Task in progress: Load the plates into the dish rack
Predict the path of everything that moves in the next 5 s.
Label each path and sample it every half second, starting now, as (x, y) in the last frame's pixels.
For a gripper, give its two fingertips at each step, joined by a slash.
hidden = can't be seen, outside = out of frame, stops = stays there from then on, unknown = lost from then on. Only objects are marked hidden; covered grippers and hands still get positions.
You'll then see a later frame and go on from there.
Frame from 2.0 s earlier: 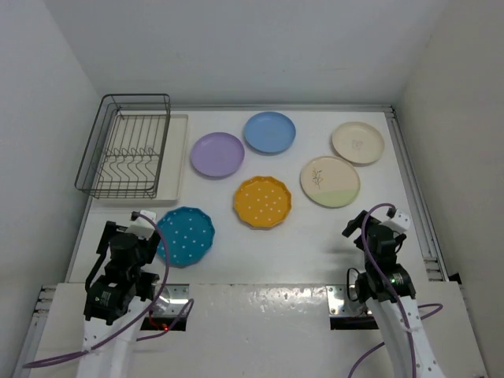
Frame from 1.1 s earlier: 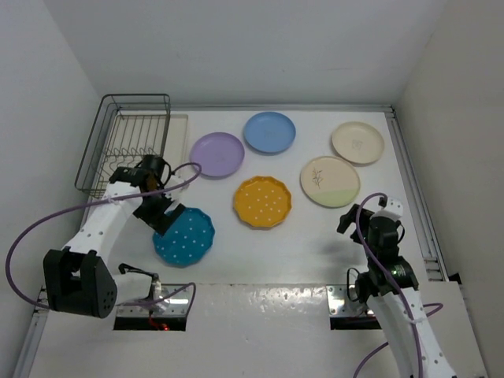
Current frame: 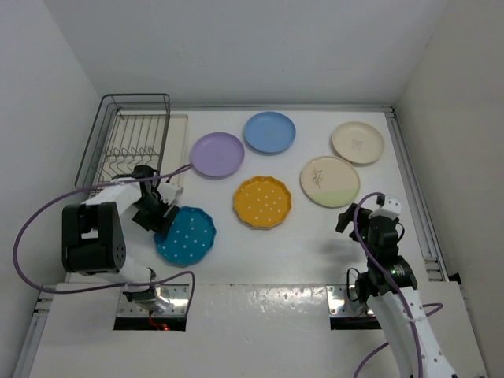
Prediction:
teal polka-dot plate: (185, 235) (185, 242) (192, 206) (193, 168) (166, 125) (81, 116) (76, 129) hidden hidden (95, 154) (95, 154)
robot's left gripper: (151, 231)/(166, 239) (160, 237)/(160, 237) (172, 195)/(172, 195) (185, 158)/(185, 158) (153, 100)/(153, 100) (69, 101)/(69, 101) (57, 116)/(57, 117) (64, 123)/(64, 123) (78, 143)/(78, 143) (55, 131)/(78, 140) (141, 75)/(172, 90)
robot's right gripper: (341, 215)/(367, 223) (341, 214)/(368, 223) (341, 215)/(367, 223) (341, 214)/(368, 222) (340, 213)/(367, 221) (339, 214)/(366, 221) (338, 211)/(365, 218) (338, 210)/(366, 217) (338, 210)/(366, 216) (337, 211)/(365, 217) (322, 192)/(348, 196)

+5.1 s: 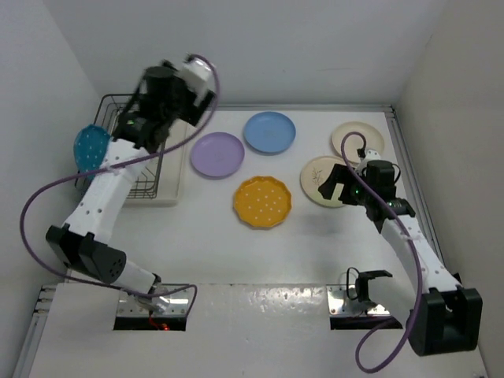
yellow polka-dot plate: (262, 202) (262, 202) (261, 206) (253, 210) (233, 157) (178, 147) (123, 141) (94, 142) (99, 148) (103, 153) (104, 154)
robot's left gripper: (174, 88)/(200, 106) (231, 187)/(245, 201) (241, 199)/(243, 201) (243, 187)/(243, 187) (218, 133)/(218, 133) (102, 96)/(102, 96) (79, 104)/(79, 104) (78, 122)/(78, 122) (90, 136)/(90, 136) (82, 135)/(102, 141) (124, 110)/(149, 122)
robot's right gripper: (321, 188)/(345, 192) (339, 185)/(365, 196) (344, 184)/(370, 195) (338, 184)/(363, 193) (322, 193)/(344, 201) (319, 196)/(341, 204) (318, 192)/(340, 199) (318, 193)/(341, 201) (319, 193)/(342, 200) (329, 178)/(352, 189) (366, 149)/(386, 166)

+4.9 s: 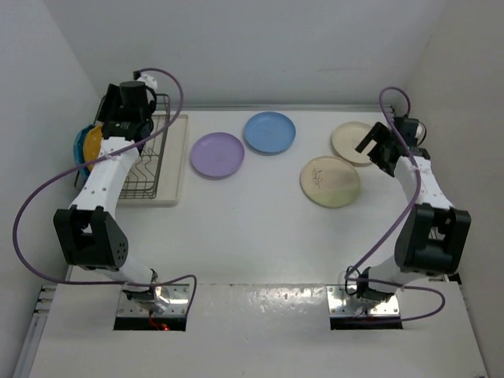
cream plate: (358, 143) (358, 143) (357, 138) (353, 125) (281, 176) (235, 177) (208, 141) hidden (106, 136) (108, 143) (114, 151)
robot's left gripper: (103, 113)/(129, 122) (150, 135)/(171, 149) (154, 142)/(175, 155) (158, 143)/(179, 156) (192, 152)/(209, 168) (212, 176)/(221, 185) (211, 178)/(211, 178) (118, 96)/(118, 96) (90, 122)/(90, 122) (83, 130)/(83, 130) (96, 147)/(98, 147)
robot's right gripper: (360, 150)/(382, 166) (370, 151)/(385, 167) (375, 156)/(376, 157) (382, 125)/(383, 126) (291, 172)/(291, 172) (269, 187)/(269, 186) (255, 187)/(277, 178) (262, 183)/(287, 176) (261, 176)/(287, 168) stops

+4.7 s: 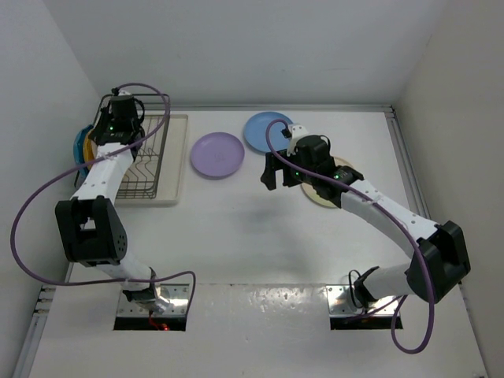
purple plate: (217, 154) (217, 154) (217, 154) (217, 154) (218, 155) (221, 153) (225, 144) (195, 130) (152, 130) (116, 133) (121, 149)
robot's left gripper: (91, 137)/(91, 137) (85, 145)/(105, 150) (113, 86)/(142, 93) (197, 159)/(216, 163) (191, 173)/(211, 173) (205, 164)/(205, 164) (204, 144)/(204, 144) (136, 95)/(136, 95) (105, 111)/(105, 111) (97, 118)/(97, 118) (106, 137)/(106, 137)
robot's right gripper: (263, 177)/(288, 170) (265, 175)/(291, 168) (276, 167)/(302, 163) (286, 170)/(311, 169) (286, 175)/(311, 174) (286, 175)/(312, 174) (287, 175)/(312, 174) (286, 173)/(312, 172) (285, 166)/(310, 164) stops

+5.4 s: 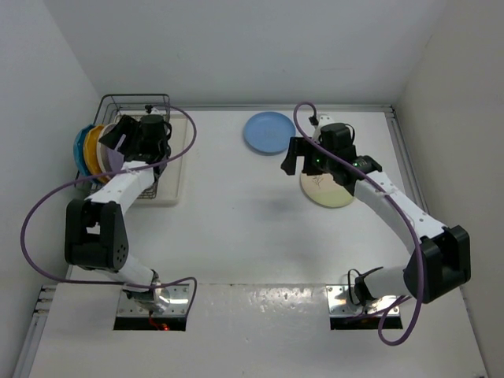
light blue plate: (269, 132) (269, 132) (269, 132) (269, 132) (267, 133) (250, 128) (170, 117) (130, 135) (132, 142) (130, 140) (128, 139)
robot's left gripper: (101, 139)/(118, 148) (106, 90)/(132, 99) (224, 101)/(245, 113) (233, 137)/(253, 140) (250, 138)/(251, 138) (232, 109)/(232, 109) (146, 84)/(146, 84) (116, 113)/(116, 113) (116, 124)/(116, 124) (119, 135)/(119, 135) (112, 120)/(112, 120)
robot's right gripper: (283, 165)/(309, 164) (292, 165)/(318, 166) (313, 159)/(339, 165) (321, 162)/(348, 168) (321, 165)/(348, 172) (318, 165)/(344, 172) (315, 166)/(342, 172) (296, 160)/(323, 162) (295, 163)/(324, 165) stops

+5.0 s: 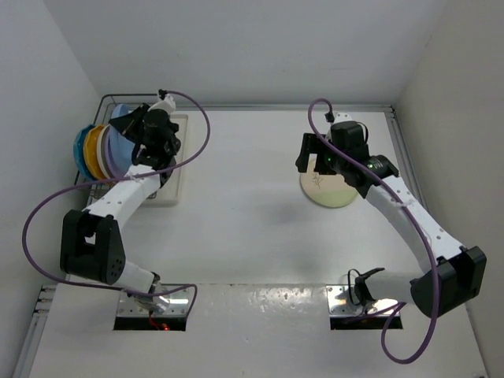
light blue plate: (128, 139) (135, 152) stops
cream and green plate with twig pattern: (330, 182) (330, 182) (330, 182) (330, 182) (330, 182) (319, 181) (282, 184) (259, 195) (253, 193) (231, 178) (209, 165)
robot's left gripper: (112, 121)/(112, 121) (120, 136)/(120, 136) (114, 140)/(130, 150) (110, 95)/(139, 105) (198, 115)/(220, 133) (218, 140)/(237, 155) (229, 177)/(246, 188) (224, 192)/(231, 195) (228, 190)/(228, 190) (214, 153)/(214, 153) (199, 137)/(199, 137)
robot's right gripper: (298, 162)/(327, 163) (298, 162)/(326, 163) (300, 164)/(329, 165) (349, 165)/(374, 179) (355, 186)/(367, 193) (358, 183)/(359, 184) (301, 191)/(301, 191) (288, 197)/(289, 197) (278, 198)/(294, 203) (282, 187)/(304, 194) (290, 190)/(312, 197)

